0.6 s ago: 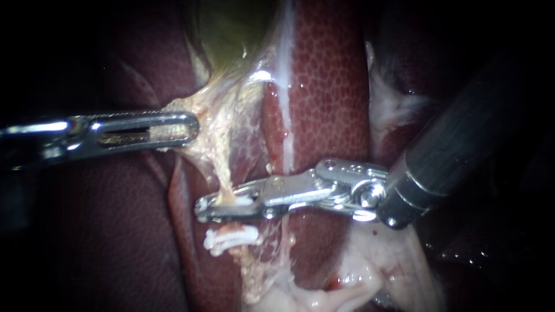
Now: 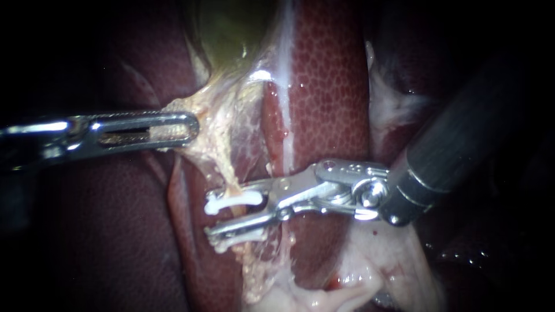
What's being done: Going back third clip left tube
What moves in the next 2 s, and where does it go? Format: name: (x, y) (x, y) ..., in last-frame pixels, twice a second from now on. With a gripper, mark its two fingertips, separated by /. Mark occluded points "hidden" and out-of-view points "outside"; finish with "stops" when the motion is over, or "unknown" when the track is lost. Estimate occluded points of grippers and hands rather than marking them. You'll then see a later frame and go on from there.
white surgical clip: (233, 202) (225, 199) (225, 199) (232, 199) (246, 196)
pair of white surgical clips: (237, 237) (234, 237) (233, 237) (239, 236) (248, 234)
yellowish duct with gallbladder neck: (228, 173) (224, 173) (224, 173) (229, 173) (243, 174)
left gripper: (199, 127)/(196, 122) (198, 127)/(195, 122) (198, 127)/(195, 122) (203, 129)/(200, 124) (230, 135)/(227, 130)
right gripper: (209, 194)/(208, 233) (232, 179)/(227, 228) (292, 161)/(297, 213) (331, 145)/(340, 201) (337, 142)/(347, 199)

